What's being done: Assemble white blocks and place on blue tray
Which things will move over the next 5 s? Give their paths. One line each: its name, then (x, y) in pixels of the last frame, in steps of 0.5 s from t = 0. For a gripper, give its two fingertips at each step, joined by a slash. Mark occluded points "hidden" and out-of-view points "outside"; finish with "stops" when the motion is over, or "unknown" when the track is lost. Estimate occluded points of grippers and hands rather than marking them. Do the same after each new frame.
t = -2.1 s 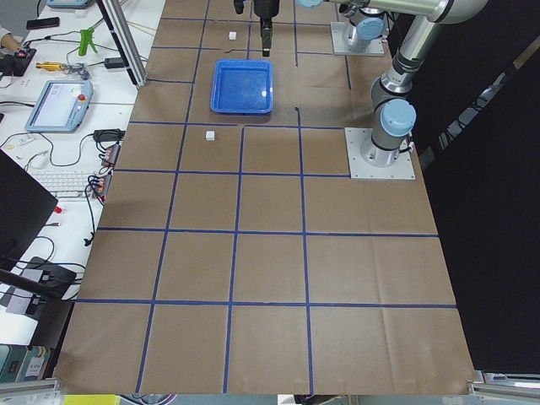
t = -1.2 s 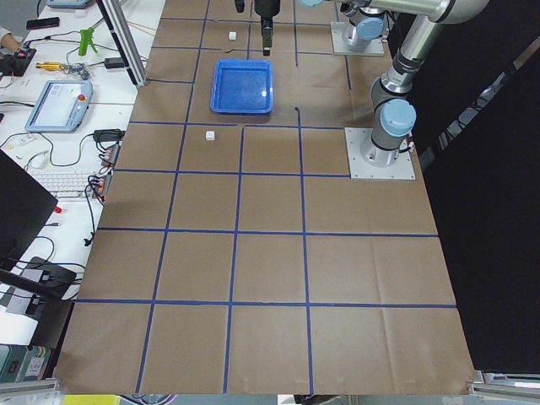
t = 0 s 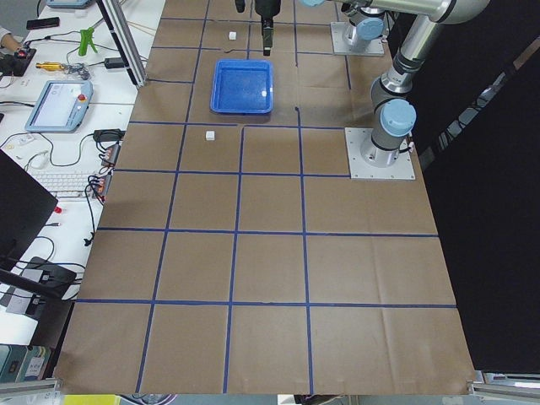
white block: (210, 135) (210, 135) (210, 135) (210, 135) (210, 135) (210, 135) (211, 132) (219, 113) (227, 95) (239, 89) (246, 88)
robot's left gripper: (267, 56)/(266, 39) (267, 56)/(266, 39) (257, 67)/(255, 50) (218, 103)/(219, 87) (206, 131)/(207, 116) (207, 140)/(209, 126) (209, 139)/(209, 133) (209, 126)/(211, 121) (223, 96)/(229, 93) (237, 88)/(244, 88) (245, 86)/(252, 86)
robot's right gripper: outside outside outside outside outside outside outside outside (244, 8)/(227, 8) (243, 25)/(226, 24) (246, 32)/(229, 32)

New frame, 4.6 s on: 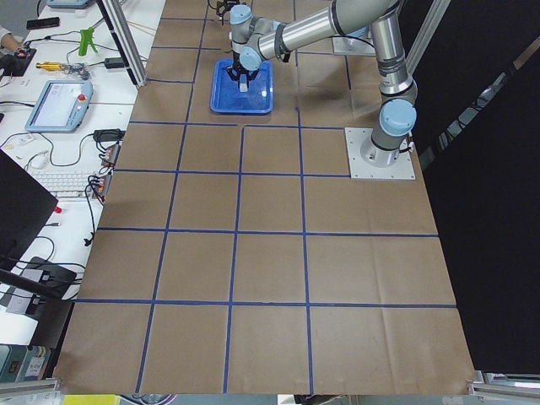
white block: (232, 35) (232, 35) (233, 35) (234, 34) (233, 27) (231, 20) (235, 34) (240, 51) (245, 69) (248, 76) (250, 80)
robot's left gripper: (240, 88)/(247, 87) (246, 87)/(253, 87) (247, 90)/(255, 90) (240, 83)/(259, 83) (248, 67)/(269, 66) (263, 57)/(285, 52) (264, 61)/(280, 49) (262, 62)/(266, 46) (262, 61)/(262, 45) stops
robot's right gripper: (243, 28)/(226, 27) (246, 33)/(230, 32) (247, 36)/(231, 36) (241, 37)/(235, 37) (236, 31)/(229, 30) (237, 21)/(230, 20) (242, 37)/(235, 37) (246, 58)/(239, 58) (252, 73)/(245, 72) (255, 81)/(248, 80) (258, 85)/(250, 84)

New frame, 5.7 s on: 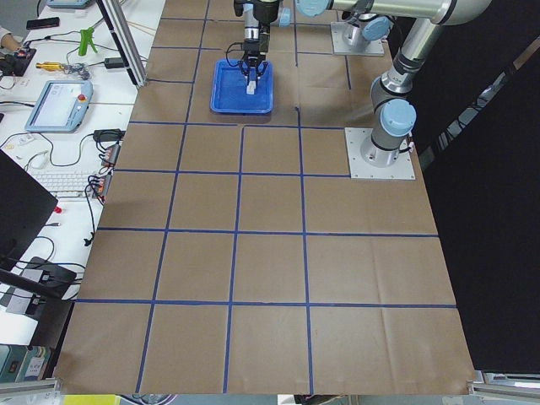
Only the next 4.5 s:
robot's right gripper: (258, 86)/(251, 86) (257, 86)/(250, 85) (257, 86)/(250, 85) (257, 86)/(250, 85) (259, 85)/(248, 85) (259, 82)/(241, 80) (252, 68)/(234, 65) (258, 45)/(244, 40) (257, 15)/(250, 6) outside

